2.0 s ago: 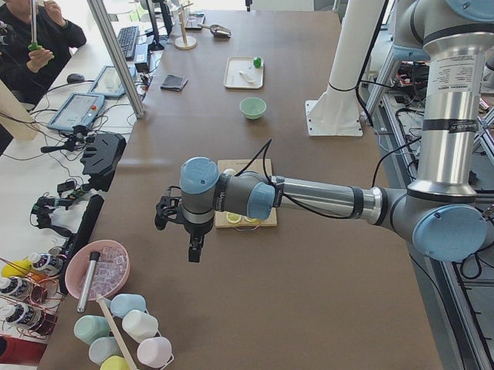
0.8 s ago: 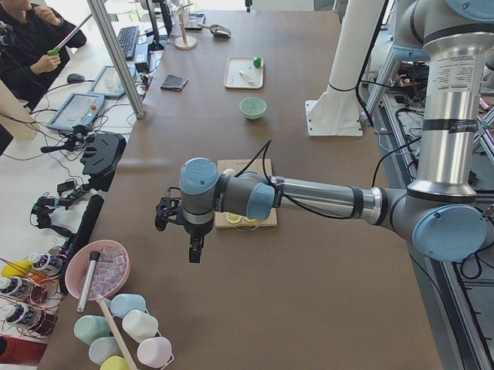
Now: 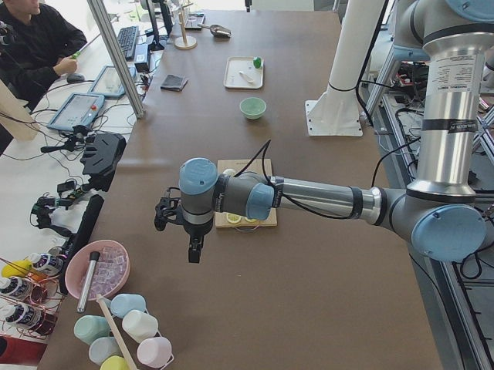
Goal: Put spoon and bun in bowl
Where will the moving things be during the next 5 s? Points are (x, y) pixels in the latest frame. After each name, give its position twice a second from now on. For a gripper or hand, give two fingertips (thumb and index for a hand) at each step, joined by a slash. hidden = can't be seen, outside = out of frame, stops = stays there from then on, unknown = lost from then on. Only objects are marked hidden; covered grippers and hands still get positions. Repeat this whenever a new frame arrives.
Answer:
robot's left gripper: (196, 259)/(201, 232) (194, 257)/(199, 230) (190, 226)/(198, 201) (191, 196)/(202, 174) (193, 189)/(204, 169) (200, 184)/(211, 165) (201, 180)/(213, 161) stops
robot's right gripper: (248, 14)/(250, 7) (248, 13)/(250, 7) (242, 12)/(244, 6) (238, 22)/(237, 16) (239, 40)/(239, 35) (240, 57)/(244, 51) (241, 67)/(247, 60) (239, 75)/(246, 68) (239, 77)/(245, 70) stops

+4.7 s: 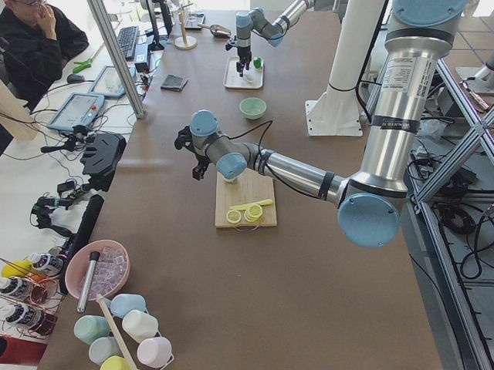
white spoon: (247, 77) (248, 74) (248, 70) (249, 67) (250, 70) (251, 74) (251, 79) (250, 87) (248, 95) (247, 102) (245, 106)
hand on the right: (39, 12)/(41, 5) (39, 12)/(41, 5) (39, 12)/(40, 5) (39, 12)/(40, 5) outside outside outside outside (62, 59)/(67, 57) stops
robot's left gripper: (201, 177)/(213, 159) (201, 177)/(213, 159) (201, 176)/(213, 158) (201, 174)/(212, 156) (211, 174)/(221, 158) (223, 178)/(232, 162) (225, 183)/(232, 170) (229, 169)/(231, 164) (223, 147)/(225, 144) (223, 140)/(224, 137) (222, 131)/(223, 128)
robot's right gripper: (240, 77)/(246, 71) (243, 78)/(246, 74) (244, 75)/(244, 75) (243, 68)/(244, 67) (243, 71)/(244, 71) (243, 76)/(244, 75) (244, 79)/(244, 79) (245, 81)/(245, 80) (243, 89)/(244, 89) (238, 101)/(239, 100) (239, 103)/(241, 98)

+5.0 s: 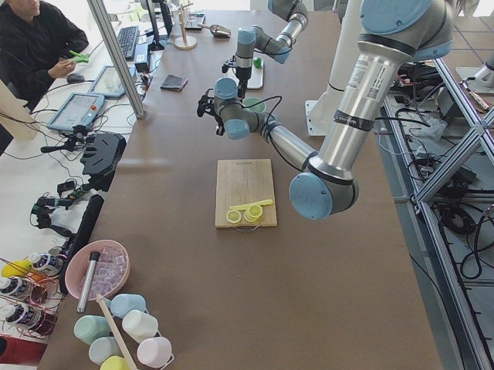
robot's left gripper: (222, 132)/(223, 130) (226, 114)/(227, 111) (241, 102)/(242, 99) (248, 106)/(249, 103) (249, 109)/(251, 96) (249, 109)/(251, 94) (236, 113)/(240, 97) (202, 152)/(211, 137) (168, 207)/(182, 188) (181, 256)/(190, 231) (201, 269)/(207, 242)
robot's right gripper: (239, 103)/(241, 99) (235, 85)/(238, 79) (232, 67)/(233, 61) (232, 60)/(231, 53) (231, 53)/(230, 45) (231, 49)/(230, 41) (232, 43)/(230, 35) (237, 27)/(235, 20) (239, 18)/(238, 10) (243, 13)/(244, 6) (245, 13)/(246, 6)

